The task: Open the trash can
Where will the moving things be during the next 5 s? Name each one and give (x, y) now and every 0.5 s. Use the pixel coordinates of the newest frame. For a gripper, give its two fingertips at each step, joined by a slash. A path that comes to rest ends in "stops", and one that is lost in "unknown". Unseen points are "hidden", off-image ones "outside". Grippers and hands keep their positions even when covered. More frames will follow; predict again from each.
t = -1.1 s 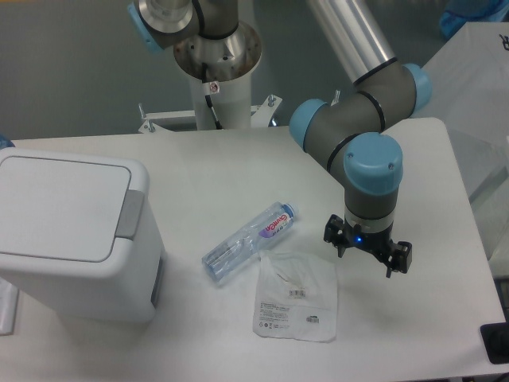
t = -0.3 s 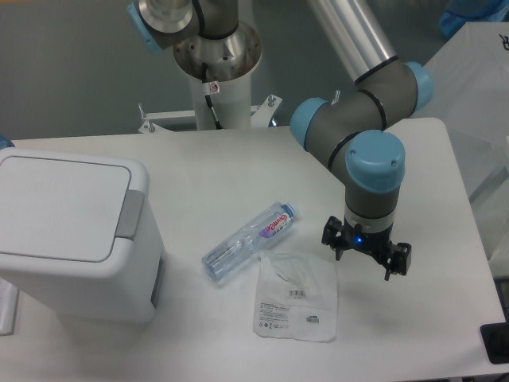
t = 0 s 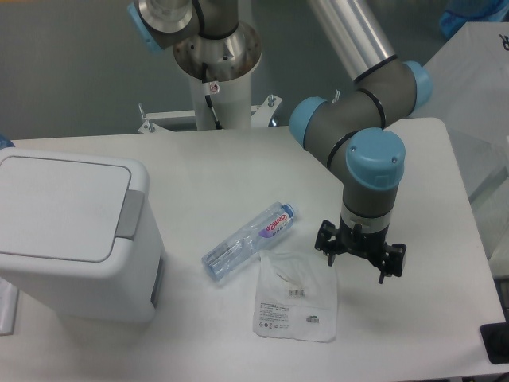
white trash can lid: (62, 208) (62, 208) (62, 208) (62, 208) (62, 208) (62, 208) (47, 201) (6, 181) stops
gripper: (382, 278)/(336, 262) (370, 285)/(319, 280) (327, 278)/(276, 269) (276, 262)/(221, 249) (216, 248)/(159, 225) (188, 245)/(133, 221) (190, 248)/(136, 225) (190, 248)/(135, 225) (217, 246)/(162, 225) (281, 251)/(226, 233) (355, 282)/(302, 265)

